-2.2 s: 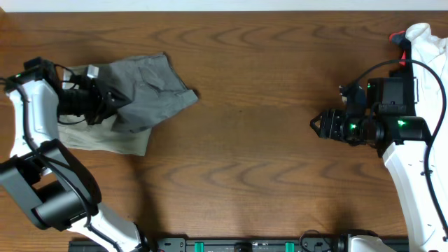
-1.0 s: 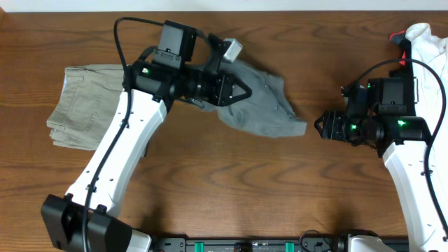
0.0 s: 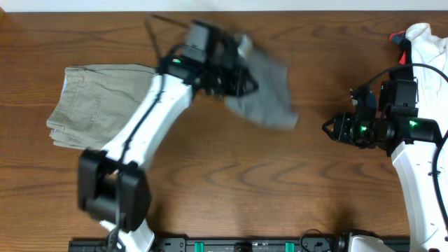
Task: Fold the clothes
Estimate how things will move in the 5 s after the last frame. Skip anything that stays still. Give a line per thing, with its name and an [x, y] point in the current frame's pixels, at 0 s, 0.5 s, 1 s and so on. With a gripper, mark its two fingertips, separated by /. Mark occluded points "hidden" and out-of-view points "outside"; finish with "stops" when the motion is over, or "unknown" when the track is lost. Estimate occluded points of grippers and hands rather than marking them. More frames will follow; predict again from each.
grey shorts: [260, 90] [258, 112] [252, 115] [247, 111] [241, 104] [237, 98] [237, 98] [234, 98] [255, 114] [259, 117] [261, 118]
robot's left gripper: [258, 93]/[259, 93] [248, 126]/[249, 126] [202, 113]/[220, 112] [200, 111]/[220, 111] [205, 82]/[206, 82] [182, 86]/[211, 86] [188, 127]/[215, 129] [197, 128]/[205, 129] [181, 115]/[196, 115] [198, 120]/[216, 122] [220, 127]/[237, 134]
robot's right gripper: [323, 126]/[334, 130] [323, 126]/[336, 129] [323, 124]/[337, 127] [314, 123]/[330, 125] [314, 122]/[330, 123] [304, 118]/[321, 119] [276, 104]/[293, 107] [269, 102]/[269, 102] [290, 134]/[292, 134] [297, 126]/[320, 130] [293, 120]/[313, 122]

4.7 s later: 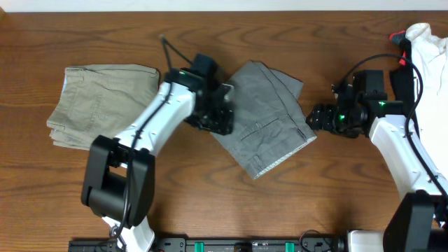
grey shorts: [261, 118] [261, 118] [249, 120] [247, 120] [245, 120] [243, 120] [238, 122] [236, 123] stops
robot's left gripper: [217, 124]/[233, 131] [218, 126]/[235, 133] [220, 128]/[237, 134] [242, 137]/[260, 149] [268, 129]/[290, 144] [269, 140]/[290, 149] [256, 154]/[261, 157] [258, 146]/[284, 160] [262, 156]/[283, 168] [259, 148]/[279, 160] [251, 149]/[269, 162]
robot's right gripper: [306, 120]/[329, 126] [289, 120]/[305, 121] [275, 134]/[283, 134] [269, 120]/[280, 124] [306, 102]/[318, 115] [310, 111]/[322, 123] stops

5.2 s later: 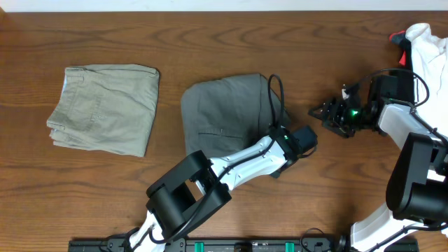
grey shorts: [233, 124] [234, 127] [234, 116] [231, 118] [229, 118] [227, 118] [228, 119] [237, 113] [246, 108] [242, 109] [256, 125]
robot's left gripper: [251, 151]/[269, 162] [258, 162]/[259, 163] [242, 116]/[243, 116] [223, 103]/[224, 104] [223, 102]/[224, 102] [224, 100]/[224, 101] [220, 94]/[221, 94] [214, 90]/[215, 90] [191, 77]/[192, 77] [193, 74]/[193, 75] [193, 86]/[194, 86]
robot's right gripper: [310, 112]/[322, 124] [310, 112]/[322, 123] [303, 118]/[316, 126] [269, 120]/[285, 120] [247, 126]/[249, 126] [226, 129]/[226, 129] [238, 138]/[238, 138] [314, 133]/[314, 133] [304, 114]/[304, 114] [262, 137]/[262, 137] [319, 157]/[319, 157]

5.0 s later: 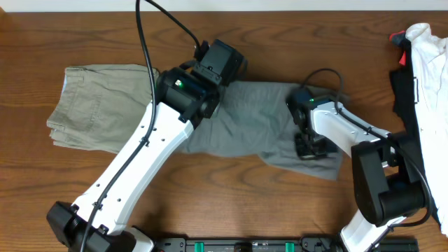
grey shorts: [256, 125] [248, 122] [246, 122] [246, 122] [259, 121] [272, 121] [270, 122] [262, 126] [257, 130] [254, 133] [255, 133]
robot's left gripper: [193, 86]/[194, 86] [164, 74]/[188, 81] [159, 102]/[184, 108] [176, 143]/[186, 146] [176, 148]/[177, 148] [179, 137]/[204, 142] [193, 153]/[194, 153] [186, 157]/[187, 157] [179, 163]/[180, 163] [186, 118]/[198, 119] [228, 132]/[230, 132]
robot's right gripper: [319, 157]/[319, 157] [331, 132]/[331, 132] [299, 140]/[311, 138] [293, 157]/[299, 157] [340, 144]/[340, 144] [316, 132]/[334, 136] [308, 144]/[326, 148] [318, 154]/[326, 156] [343, 152]/[343, 152] [306, 109]/[306, 109] [261, 130]/[261, 130]

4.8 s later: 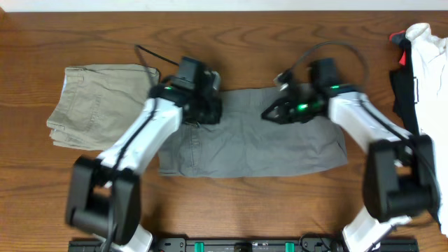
grey shorts: [254, 133] [257, 134] [268, 134] [280, 134] [280, 134] [277, 138] [263, 141] [220, 129] [248, 133] [258, 139] [259, 138]
robot's left gripper: [218, 113]/[221, 113] [217, 143]/[218, 143] [188, 141]/[203, 142] [177, 139]/[202, 134] [182, 138]/[205, 130] [203, 136]/[207, 134] [181, 140]/[182, 140] [185, 104]/[186, 104] [229, 102]/[230, 102] [258, 117]/[260, 117] [266, 128]/[277, 128]
robot's right gripper: [262, 117]/[262, 117] [291, 128]/[291, 128] [331, 129]/[331, 129] [332, 118]/[339, 121] [302, 135]/[302, 135] [295, 142]/[295, 142] [306, 132]/[306, 132] [315, 122]/[315, 122] [317, 127]/[317, 127] [323, 131]/[323, 131] [331, 130]/[331, 130]

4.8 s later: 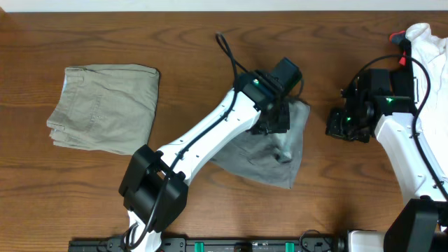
grey shorts: [260, 139] [257, 137] [256, 135] [255, 134] [256, 133] [259, 132] [259, 132] [260, 132] [260, 132] [263, 131] [254, 128]
robot's left gripper: [268, 125]/[282, 124] [233, 121]/[240, 122] [214, 154]/[220, 155] [205, 140]/[211, 140] [181, 119]/[188, 118] [224, 145]/[234, 145] [211, 116]/[220, 115] [190, 129]/[218, 122] [206, 141]/[229, 132] [224, 139]/[243, 131] [232, 139]/[233, 139]
robot's right gripper: [330, 130]/[330, 130] [310, 126]/[310, 126] [271, 162]/[271, 162] [273, 172]/[273, 172] [280, 129]/[281, 129] [300, 135]/[300, 135] [281, 163]/[281, 163] [277, 145]/[290, 144] [270, 134]/[270, 134] [267, 134]/[267, 134] [268, 142]/[268, 142]

